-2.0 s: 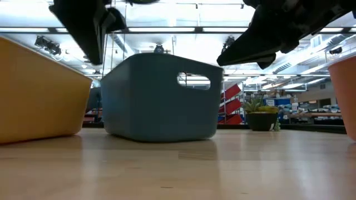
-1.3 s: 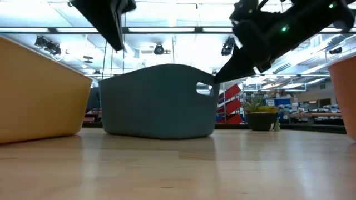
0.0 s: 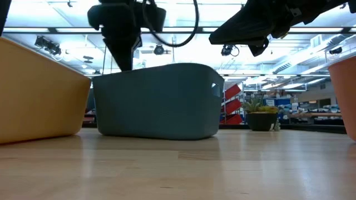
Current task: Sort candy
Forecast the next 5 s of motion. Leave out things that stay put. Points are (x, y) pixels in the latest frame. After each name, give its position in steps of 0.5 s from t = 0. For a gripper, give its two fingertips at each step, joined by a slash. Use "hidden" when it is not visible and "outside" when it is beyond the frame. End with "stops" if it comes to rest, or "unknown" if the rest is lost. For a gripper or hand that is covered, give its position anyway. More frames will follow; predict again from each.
teal plastic basket: (159, 102) (157, 102) (157, 102) (155, 101) (152, 100) (148, 100) stops
robot's left gripper: (129, 79)/(129, 79) (137, 74)/(137, 74) (108, 64)/(108, 64) (102, 75)/(102, 75) (123, 68)/(123, 68) (114, 63)/(114, 63) (81, 55)/(81, 55) (88, 56)/(88, 56) (87, 59)/(87, 59) (96, 60)/(96, 60) (87, 81)/(87, 81)
robot's right gripper: (211, 41)/(211, 41) (217, 48)/(217, 48) (208, 72)/(208, 72) (204, 72)/(204, 72) (203, 80)/(203, 80) (210, 88)/(210, 88) (217, 81)/(217, 81) (219, 73)/(219, 73) (233, 44)/(233, 44) outside outside

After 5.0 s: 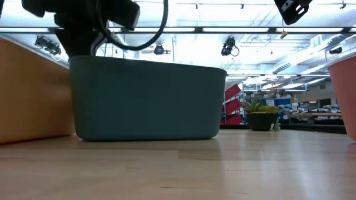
teal plastic basket: (147, 99) (146, 97) (138, 92) (137, 91) (132, 89) (127, 86) (121, 84) (115, 84) (100, 83) (96, 83) (85, 83)
robot's left gripper: (87, 81)/(87, 81) (112, 73)/(112, 73) (128, 47)/(128, 47) (124, 38)/(124, 38) (70, 62)/(70, 62) (87, 24)/(87, 24) (92, 34)/(92, 34) (121, 20)/(121, 20) outside outside outside
robot's right gripper: outside outside outside outside outside outside (232, 61)/(232, 61) (218, 94)/(218, 94) (208, 88)/(208, 88) (197, 88)/(197, 88) (182, 85)/(182, 85)

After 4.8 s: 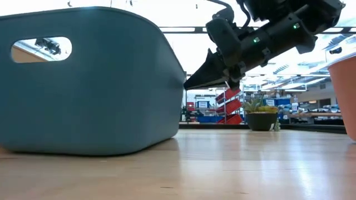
teal plastic basket: (86, 82) (83, 83) (81, 83) (81, 83) (80, 84) stops
robot's right gripper: (185, 87)/(185, 87) (180, 85)/(180, 85) (185, 88)/(185, 88) (181, 86)/(181, 86) (176, 80)/(176, 80) (173, 92)/(173, 92) (171, 91)/(171, 91) (185, 92)/(185, 92) (250, 36)/(250, 36) (340, 14)/(340, 14) outside

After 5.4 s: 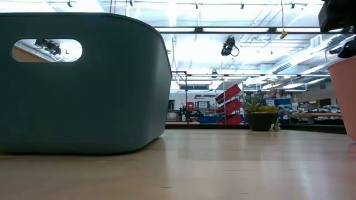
orange plastic basket: (352, 97) (344, 96) (323, 94) (312, 95) (302, 96) (294, 96) stops
robot's right gripper: outside (336, 86)/(336, 86) (268, 85)/(268, 85) (236, 88)/(236, 88) (263, 95)/(263, 95) (287, 75)/(287, 75) outside outside outside outside outside

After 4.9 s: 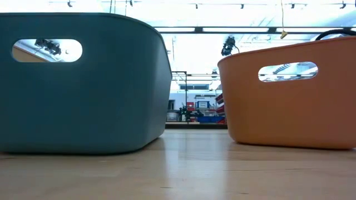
robot's right gripper: outside outside outside outside outside outside outside outside outside (133, 4)/(135, 11) (132, 10)/(136, 22)

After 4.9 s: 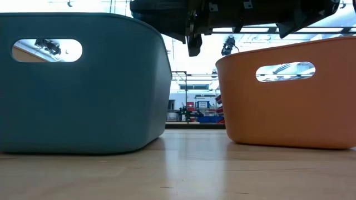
orange plastic basket: (291, 96) (291, 96) (291, 96) (291, 96) (291, 96) (291, 96) (289, 95) (287, 95) (271, 96) (274, 97) (274, 97)
robot's left gripper: outside outside outside outside outside (250, 2)/(250, 2) (261, 15)/(261, 15) (249, 48)/(249, 48) (231, 63)/(231, 63) (222, 65)/(222, 65) (235, 5)/(235, 5)
robot's right gripper: (132, 9)/(136, 20) outside/(140, 4) outside (277, 45)/(278, 47) (300, 63)/(300, 63) (308, 74)/(308, 74) (309, 90)/(309, 90) (315, 94)/(315, 94) (344, 95)/(344, 95) outside outside

